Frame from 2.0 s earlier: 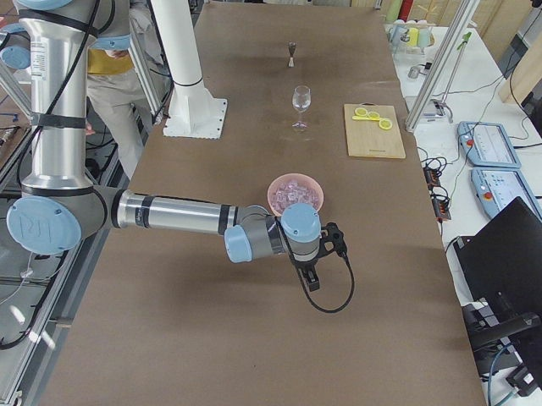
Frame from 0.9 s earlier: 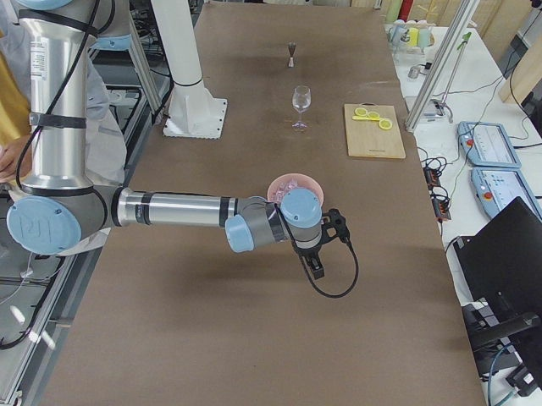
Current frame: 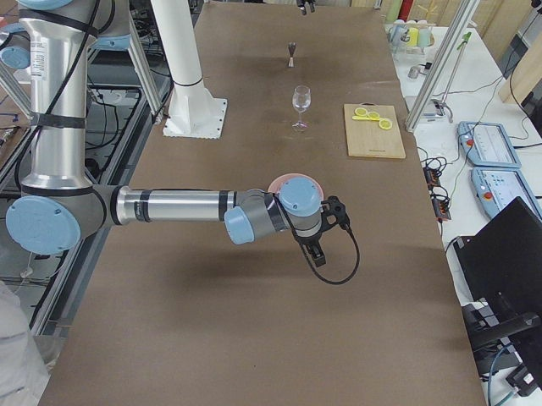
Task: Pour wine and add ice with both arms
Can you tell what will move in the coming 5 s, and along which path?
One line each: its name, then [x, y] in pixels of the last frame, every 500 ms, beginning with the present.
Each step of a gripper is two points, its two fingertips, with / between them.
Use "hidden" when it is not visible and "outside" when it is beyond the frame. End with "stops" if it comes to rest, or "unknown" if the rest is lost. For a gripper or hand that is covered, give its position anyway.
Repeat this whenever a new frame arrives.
robot's left gripper: [311, 11]/[303, 14] [312, 13]/[301, 17] [306, 26]/[295, 30] [299, 34]/[287, 37] [297, 41]/[285, 45] [298, 45]/[286, 50] [299, 49]/[287, 54] [295, 54]/[283, 57] [293, 57]/[285, 59] stops
robot's right gripper: [305, 233]/[317, 260] [303, 234]/[316, 260] [302, 233]/[314, 259] [301, 233]/[313, 259] [297, 233]/[309, 259] stops

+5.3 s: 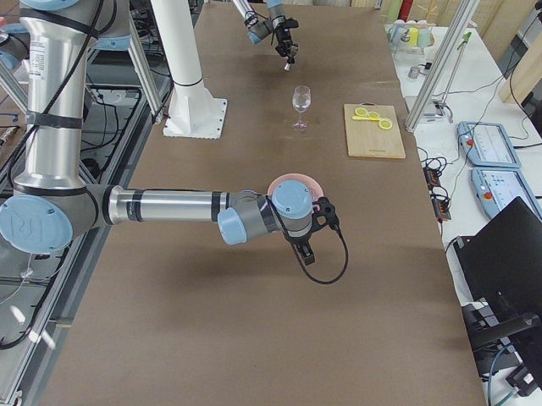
steel jigger: [290, 58] [302, 65] [313, 69] [319, 70] [318, 71] [318, 75] [318, 78] [319, 78] stops
robot's left gripper: [291, 63]/[288, 63] [302, 68]/[299, 69] [317, 75]/[313, 77] [321, 75]/[317, 77] [320, 77]/[315, 79] [320, 83]/[316, 85] [322, 82]/[318, 86] [325, 81]/[321, 84] stops
robot's right gripper: [294, 232]/[306, 258] [294, 230]/[306, 256] [289, 236]/[298, 264] [285, 236]/[292, 265] [288, 228]/[291, 257] [289, 221]/[291, 249] [289, 219]/[291, 247] stops

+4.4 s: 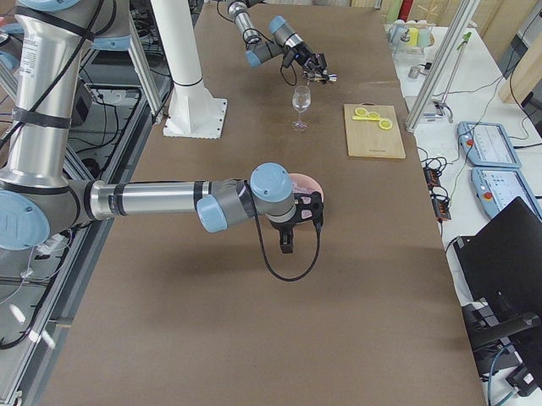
steel jigger: [321, 78] [322, 76] [323, 74] [324, 72] [327, 64] [329, 57] [329, 51] [324, 47] [319, 43] stops
robot's left gripper: [328, 80]/[325, 83] [324, 81]/[322, 84] [327, 77]/[325, 81] [329, 74]/[328, 77] [326, 73]/[324, 76] [333, 62]/[331, 66] [337, 51]/[335, 54] [326, 45]/[325, 47] [321, 46]/[319, 48] [319, 46]/[318, 48] [318, 42]/[314, 48]
robot's right gripper: [289, 218]/[290, 246] [289, 216]/[290, 245] [289, 216]/[290, 244] [288, 216]/[290, 244] [288, 214]/[289, 242] [289, 211]/[290, 240] [291, 203]/[295, 230] [297, 190]/[304, 213] [304, 180]/[312, 202] [303, 178]/[310, 199] [302, 175]/[310, 197]

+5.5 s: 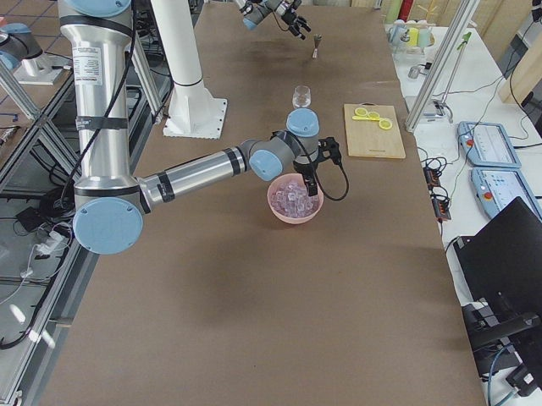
clear ice cube: [295, 203] [295, 203] [295, 203] [295, 203] [295, 203] [295, 203] [295, 203] [297, 195] [301, 184] [303, 153] [303, 114]
robot's left gripper: [308, 31]/[303, 38] [308, 28]/[303, 35] [327, 21]/[327, 27] [337, 17]/[339, 24] [336, 17]/[339, 23] [334, 14]/[336, 20] stops
robot's right gripper: [303, 173]/[311, 194] [306, 169]/[313, 190] [307, 161]/[313, 181] [298, 174]/[303, 193] [289, 185]/[293, 200] [286, 186]/[291, 200] [287, 189]/[292, 202] [289, 193]/[292, 202] [292, 191]/[294, 196] [304, 146]/[305, 151] [302, 102]/[302, 107]

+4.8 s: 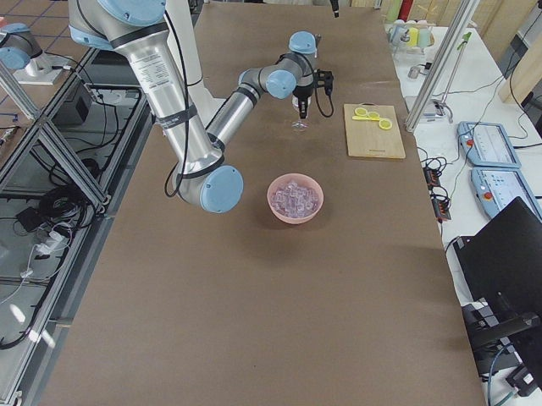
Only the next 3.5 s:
clear ice cube: [303, 118] [303, 107] [302, 95] [302, 93] [303, 100] [302, 102] stops
robot's left gripper: [333, 11]/[335, 17] [333, 12]/[335, 18] [334, 12]/[336, 18] [333, 12]/[335, 17] [333, 12]/[335, 18] [332, 11]/[335, 17] [327, 6]/[330, 12] [320, 5]/[319, 12]
robot's right gripper: [303, 113]/[303, 118] [304, 89]/[303, 94] [304, 83]/[303, 88] [303, 78]/[302, 91] [310, 91]/[309, 109] [321, 140]/[326, 159] [337, 200]/[348, 222] [341, 240]/[354, 267]

